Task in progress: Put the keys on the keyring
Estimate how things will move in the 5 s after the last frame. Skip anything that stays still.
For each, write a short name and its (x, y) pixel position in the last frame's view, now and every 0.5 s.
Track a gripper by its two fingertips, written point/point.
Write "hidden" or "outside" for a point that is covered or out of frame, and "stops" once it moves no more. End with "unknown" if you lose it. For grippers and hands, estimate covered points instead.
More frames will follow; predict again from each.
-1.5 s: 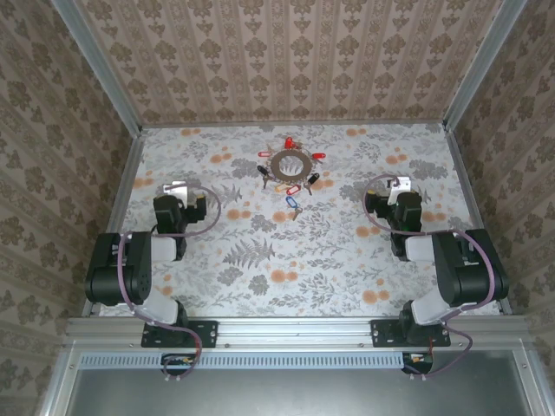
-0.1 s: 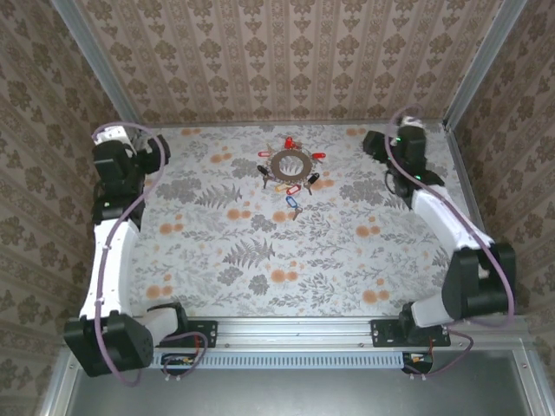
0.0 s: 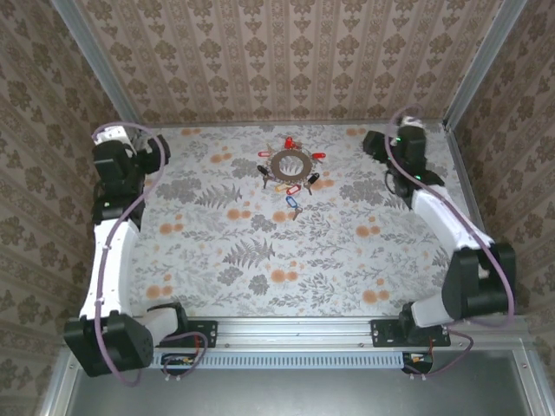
metal keyring disc with tagged keys: (290, 166) (290, 166) (290, 166) (288, 165) (279, 169) (265, 195) (248, 235) (250, 245) (253, 251) (253, 255) (254, 258)
robot's left gripper: (125, 152)/(158, 140) (178, 196)/(207, 189) (190, 197)/(220, 193) (202, 198)/(233, 200) (216, 200)/(245, 205) (194, 186)/(222, 190) (205, 205)/(227, 219) (230, 218)/(244, 243) (239, 233)/(243, 242) (241, 233)/(245, 243) (245, 236)/(248, 243)
robot's right gripper: (371, 136)/(392, 144) (316, 159)/(326, 165) (311, 165)/(318, 171) (312, 162)/(315, 165) (304, 165)/(304, 166) (272, 164)/(272, 164) (251, 205)/(251, 204) (251, 221)/(251, 220) (248, 234)/(248, 233) (246, 238)/(246, 237) (244, 238)/(244, 237)

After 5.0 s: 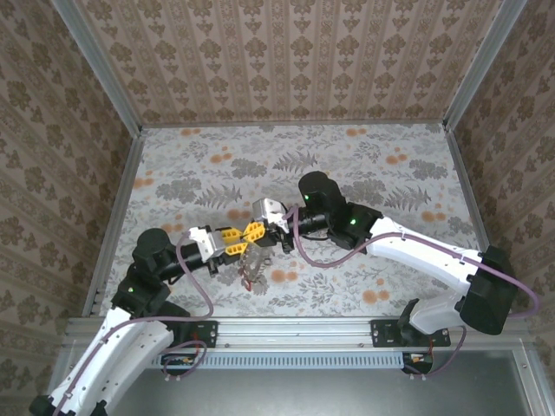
robot's right gripper: (244, 238)/(244, 237) (243, 239)/(243, 238) (254, 239)/(252, 225) (269, 252)/(262, 239) (260, 262)/(252, 255) (255, 258)/(250, 255) stops

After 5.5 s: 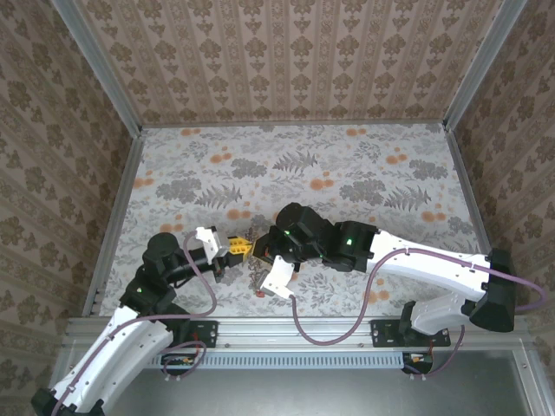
metal keyring disc with tagged keys: (258, 257) (256, 256) (253, 254) (242, 245) (232, 239) (236, 240) (241, 238) (243, 235) stops
robot's left gripper: (251, 246)/(251, 246) (250, 245)/(250, 245) (246, 239)/(246, 239) (236, 231)/(236, 231) (224, 228)/(224, 228) (225, 228)/(225, 228) (229, 225)/(229, 225) (230, 222)/(230, 222) stops
robot's right gripper: (256, 255)/(253, 253) (253, 254)/(252, 254) (255, 251)/(254, 250) (261, 239)/(262, 227) (249, 213)/(255, 212) (240, 230)/(247, 230) (242, 234)/(248, 235) (239, 228)/(246, 228) (240, 226)/(248, 228) (238, 218)/(245, 219) (239, 214)/(247, 216)

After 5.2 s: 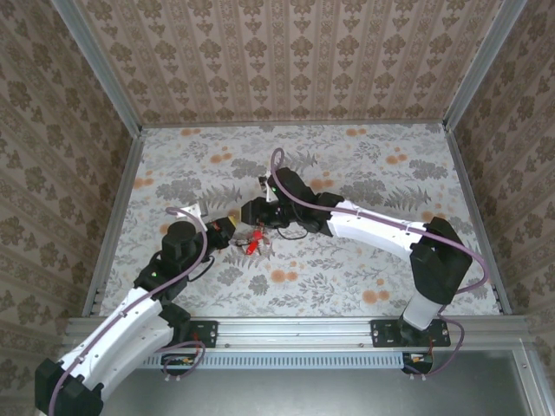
metal keyring disc with tagged keys: (245, 233) (245, 231) (255, 239) (261, 244) (259, 244) (258, 243) (260, 244) (266, 246) (269, 250) (271, 254) (274, 257)
robot's left gripper: (233, 219)/(233, 219) (233, 219)/(233, 219) (245, 226)/(245, 226) (250, 229)/(250, 229) (252, 228)/(252, 228) (253, 228)/(253, 228) (253, 228)/(253, 228) (247, 231)/(256, 245) (259, 239)/(262, 251) (264, 243)/(265, 246) (266, 239)/(266, 239)
robot's right gripper: (242, 216)/(250, 218) (257, 216)/(266, 216) (272, 225)/(272, 213) (264, 237)/(260, 226) (262, 243)/(258, 233) (261, 238)/(259, 234) (261, 233)/(260, 232) (268, 238)/(267, 238) (268, 243)/(268, 242) (267, 244)/(266, 243) (268, 239)/(268, 237)

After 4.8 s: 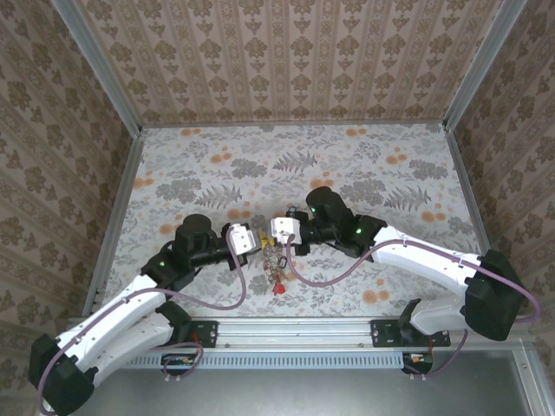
robot's left gripper: (266, 240)/(266, 240) (268, 242)/(268, 242) (268, 242)/(268, 242) (270, 242)/(270, 242) (265, 240)/(268, 248) (269, 242)/(271, 249) (274, 243)/(275, 247) stops
robot's right gripper: (267, 239)/(267, 238) (273, 242)/(273, 234) (280, 245)/(279, 234) (275, 246)/(275, 241) (278, 244)/(278, 243) (278, 240)/(278, 240) (277, 243)/(277, 242) (282, 246)/(282, 242) (279, 249)/(279, 243) (277, 245)/(277, 241) (278, 241)/(278, 240)

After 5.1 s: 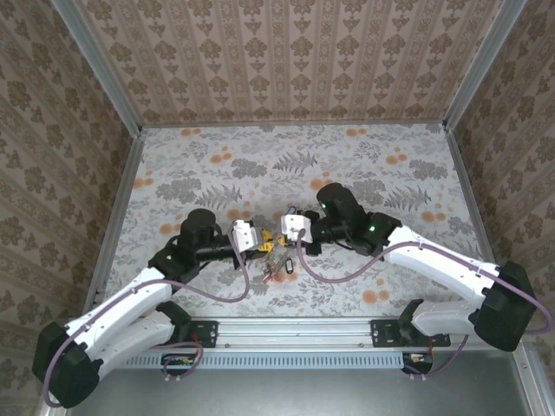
robot's left gripper: (272, 239)/(273, 244) (276, 240)/(276, 241) (277, 244)/(277, 244) (276, 242)/(276, 242) (273, 238)/(274, 242) (274, 239)/(276, 244) (273, 238)/(275, 248) (279, 243)/(280, 244) (282, 242)/(282, 242) stops

